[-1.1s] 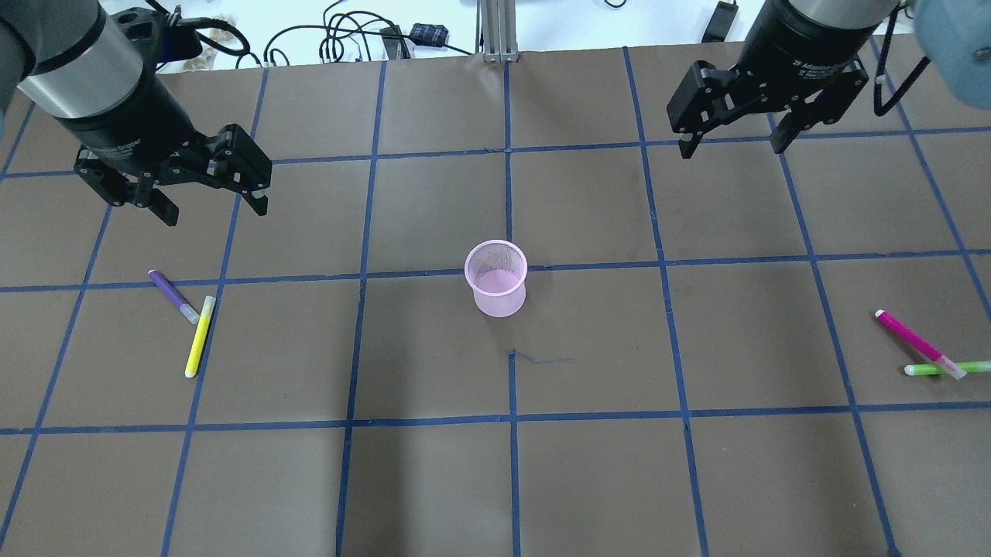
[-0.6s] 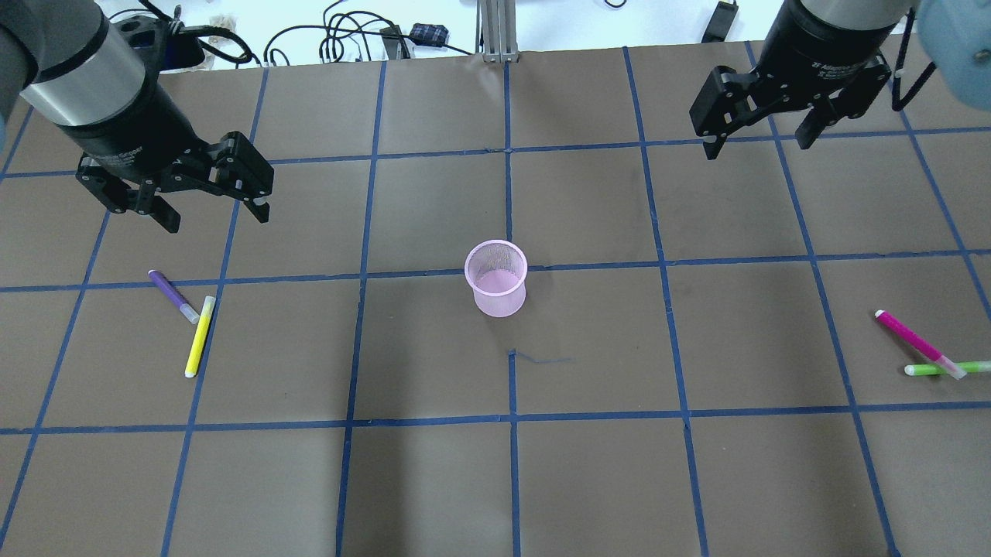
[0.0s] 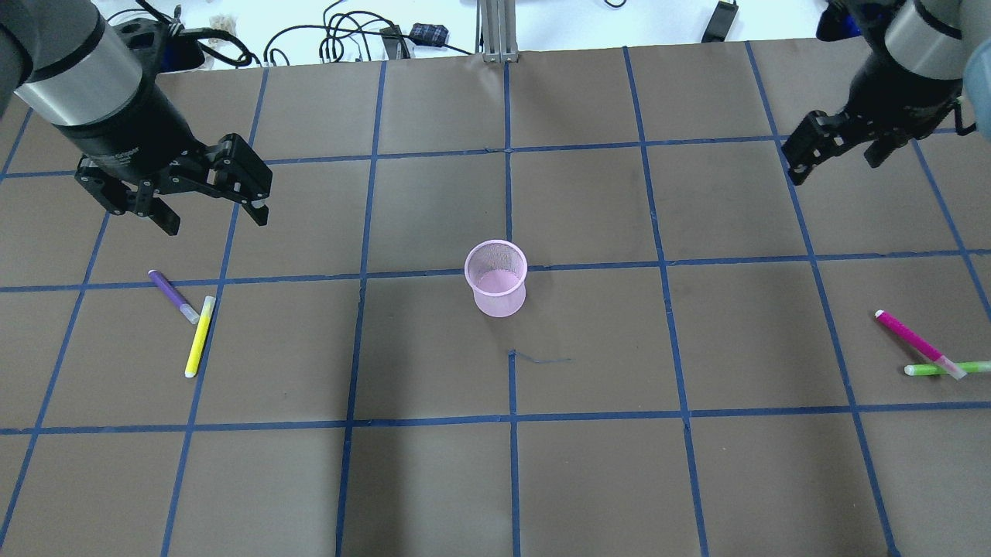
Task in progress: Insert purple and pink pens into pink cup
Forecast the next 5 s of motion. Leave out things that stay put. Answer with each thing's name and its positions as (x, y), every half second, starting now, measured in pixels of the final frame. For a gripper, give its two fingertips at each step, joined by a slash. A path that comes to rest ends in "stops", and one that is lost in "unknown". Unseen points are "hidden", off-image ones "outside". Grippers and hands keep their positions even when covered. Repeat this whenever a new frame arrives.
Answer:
pink pen: (920, 344) (920, 344) (920, 344) (920, 344) (921, 344) (929, 297) (799, 203) (608, 191) (517, 214) (499, 247) (488, 267)
robot's left gripper: (180, 228)/(262, 219) (140, 213)/(224, 209) (128, 201)/(206, 193) (109, 210)/(184, 195) (103, 227)/(171, 207) (95, 241)/(157, 216) (114, 263)/(167, 233) (122, 283)/(169, 254) (137, 289)/(171, 267) (152, 286)/(167, 276) (146, 272)/(154, 266)
robot's right gripper: (797, 179)/(868, 163) (880, 261)/(932, 230) (886, 315)/(924, 283) (884, 336)/(916, 308) (898, 334)/(907, 326) (909, 287)/(917, 281) (779, 189)/(788, 182) (578, 168)/(587, 160) (479, 194)/(489, 186) (465, 211)/(474, 204) (465, 230)/(475, 223)

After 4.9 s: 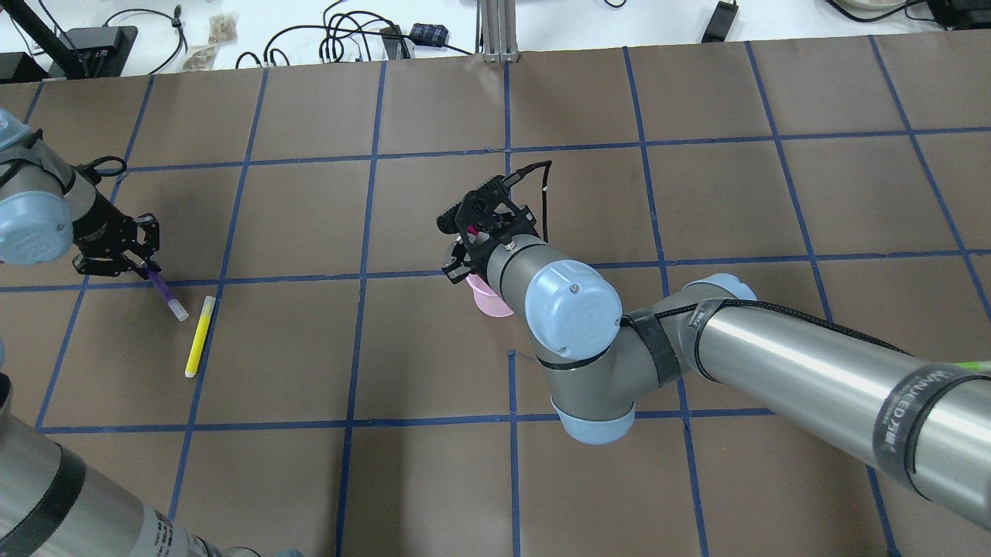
purple pen: (166, 291) (155, 235) (255, 176) (390, 170) hidden hidden hidden hidden (491, 271) stops
robot's left gripper: (149, 275)/(157, 269) (124, 211)/(134, 206) (244, 145)/(254, 140) (367, 144)/(377, 138) (446, 172)/(456, 166) (460, 220)/(469, 214) (455, 230)/(465, 222) (453, 235)/(486, 210) (424, 197)/(482, 172) (335, 175)/(402, 163) (237, 203)/(311, 192)
robot's right gripper: (465, 230)/(475, 223) (457, 237)/(486, 216) (468, 189)/(522, 156) (597, 105)/(660, 81) (687, 111)/(762, 94) (676, 150)/(753, 132) (674, 154)/(751, 136) (674, 154)/(752, 136) (676, 154)/(753, 136) (675, 151)/(753, 134) (683, 130)/(765, 117)

